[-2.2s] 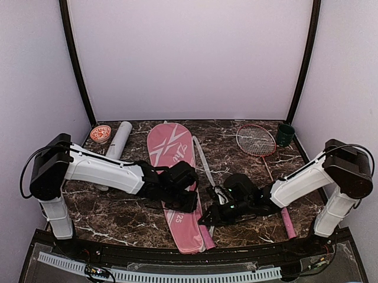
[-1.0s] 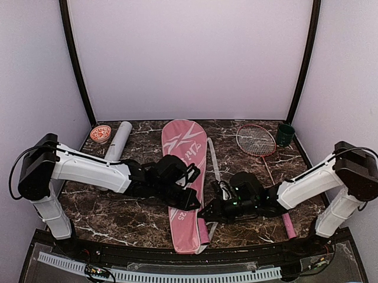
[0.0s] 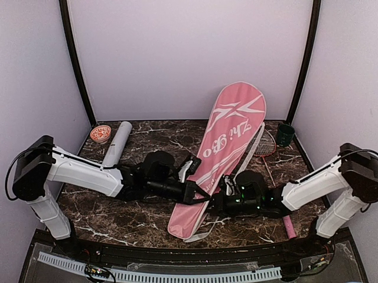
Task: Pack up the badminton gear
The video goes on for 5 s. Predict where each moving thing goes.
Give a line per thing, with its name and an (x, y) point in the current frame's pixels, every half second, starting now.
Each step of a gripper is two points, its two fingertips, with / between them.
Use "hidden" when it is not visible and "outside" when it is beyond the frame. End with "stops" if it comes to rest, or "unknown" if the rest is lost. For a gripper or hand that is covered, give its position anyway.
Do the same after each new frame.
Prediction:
pink racket bag: (223, 150) (216, 160) (183, 173) stops
robot's left gripper: (209, 200)/(209, 200) (203, 198)/(203, 198) (189, 208)/(197, 207) (185, 224)/(195, 226) (192, 222)/(195, 223) (189, 220)/(197, 221) (193, 221)/(193, 221) (194, 214)/(195, 214) (192, 215)/(192, 215) (192, 213)/(192, 213) (193, 212)/(193, 212)
robot's right gripper: (200, 205)/(203, 207) (199, 209)/(201, 210) (192, 209)/(194, 209) (191, 210)/(191, 210) (192, 214)/(192, 214) (193, 218)/(193, 218) (192, 218)/(192, 218) (187, 218)/(188, 218) (187, 213)/(189, 215) (219, 183)/(230, 183) (262, 168)/(274, 171)

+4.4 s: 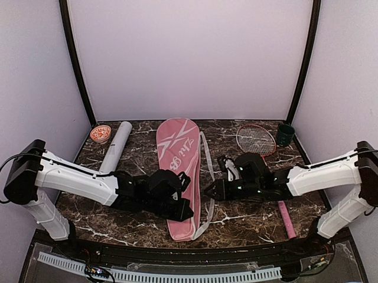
pink-handled badminton racket: (268, 169) (268, 169) (268, 169) (266, 168) (259, 170) (247, 176) (238, 191) (227, 192) (214, 184) (200, 177) (192, 173)
robot's left gripper: (192, 213)/(192, 214) (193, 212)/(193, 212) (192, 212)/(192, 212) (192, 212)/(192, 212) (192, 210)/(192, 210) (188, 205)/(188, 205) (186, 200)/(186, 200) (186, 198)/(186, 198) (187, 197)/(187, 197) (188, 202)/(188, 202) (186, 209)/(187, 209)
robot's right gripper: (205, 191)/(213, 191) (256, 164)/(269, 167) (267, 176)/(277, 178) (269, 177)/(275, 178) (265, 176)/(266, 176) (252, 187)/(253, 187) (246, 208)/(246, 208) (234, 205)/(235, 205) (222, 196)/(222, 195) (204, 184)/(205, 184) (195, 176)/(195, 176)

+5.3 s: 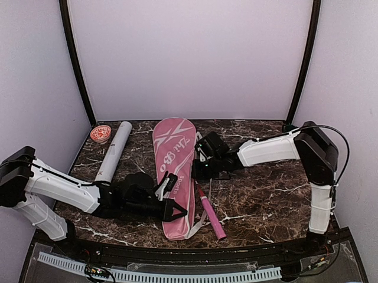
pink racket bag: (175, 173) (175, 173) (175, 173) (175, 173) (175, 173) (175, 173) (175, 172) (174, 169) (173, 166) stops
pink-handled badminton racket: (190, 172) (189, 173) (189, 173) (189, 173) (187, 173) (184, 171) (181, 168) hidden hidden hidden hidden
robot's left gripper: (186, 213)/(186, 213) (186, 213)/(186, 213) (186, 214)/(186, 214) (186, 215)/(187, 215) (188, 216)/(189, 216) (189, 217)/(189, 217) (192, 215)/(192, 215) (194, 212)/(194, 212) (200, 217)/(200, 217) (182, 205)/(185, 205) (178, 214)/(184, 215)
robot's right gripper: (193, 175)/(194, 175) (198, 179)/(206, 179) (213, 225)/(222, 223) (209, 231)/(215, 230) (208, 228)/(212, 228) (202, 217)/(206, 218) (193, 217)/(197, 217) (190, 214)/(194, 215) (182, 206)/(185, 208) (182, 210)/(185, 212) (181, 211)/(184, 212)

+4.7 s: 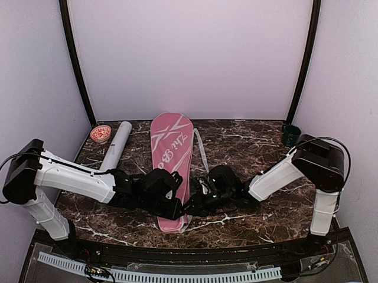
pink racket bag: (172, 166) (172, 166) (172, 166) (173, 168) (175, 172) (175, 173) (174, 173) (174, 175) (170, 173) (167, 171) (166, 170)
robot's left gripper: (179, 212)/(184, 213) (181, 215)/(181, 215) (184, 218)/(184, 218) (186, 219)/(186, 219) (189, 218)/(189, 218) (189, 220)/(189, 220) (189, 223)/(189, 223) (186, 226)/(186, 226) (165, 227)/(165, 227) (165, 192)/(175, 197) (186, 184)/(196, 188)
robot's right gripper: (182, 210)/(185, 212) (181, 211)/(184, 213) (180, 213)/(183, 214) (179, 215)/(183, 217) (183, 212)/(188, 214) (190, 214)/(193, 215) (187, 222)/(188, 222) (189, 217)/(193, 218) (211, 182)/(216, 182) (216, 173)/(221, 174) (218, 169)/(223, 171)

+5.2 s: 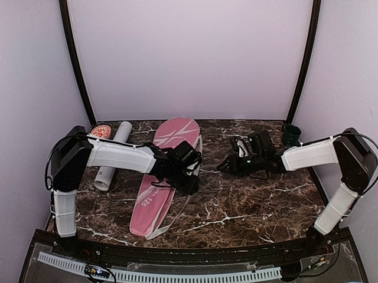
pink racket bag: (166, 170) (166, 170) (169, 169) (169, 169) (169, 169) (169, 169) (169, 169) (169, 172) (168, 178) (171, 184) (173, 186)
robot's left gripper: (187, 186)/(197, 190) (193, 188)/(194, 188) (169, 161)/(169, 161) (160, 174)/(164, 174) (166, 158)/(177, 161) (174, 174)/(184, 178) (179, 174)/(186, 177) (180, 177)/(181, 177) (174, 181)/(175, 181) (173, 189)/(173, 190) (172, 193)/(173, 193)
robot's right gripper: (218, 168)/(223, 170) (219, 168)/(224, 169) (219, 168)/(223, 170) (219, 169)/(223, 171) (219, 169)/(223, 171) (219, 170)/(224, 171) (220, 169)/(224, 171) (221, 169)/(225, 171) (226, 162)/(233, 161) (223, 166)/(231, 162) (218, 168)/(225, 162)

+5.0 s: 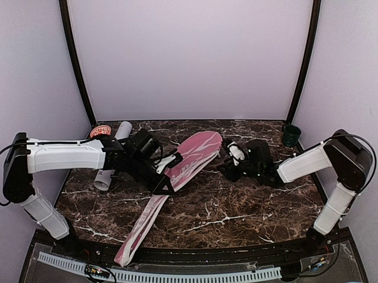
robot's left gripper: (172, 193)/(173, 193) (173, 197)/(173, 197) (173, 197)/(173, 198) (173, 197)/(173, 198) (173, 196)/(173, 197) (179, 194)/(179, 195) (184, 194)/(184, 194) (177, 185)/(183, 187) (183, 162)/(190, 164) (193, 171)/(198, 172) (195, 172)/(199, 172)
robot's right gripper: (217, 168)/(224, 162) (219, 165)/(223, 161) (222, 165)/(222, 164) (221, 166)/(221, 166) (217, 172)/(217, 172) (210, 177)/(210, 177) (202, 186)/(202, 186) (203, 182)/(203, 182) (205, 184)/(205, 184) (204, 184)/(204, 184) (200, 198)/(201, 198)

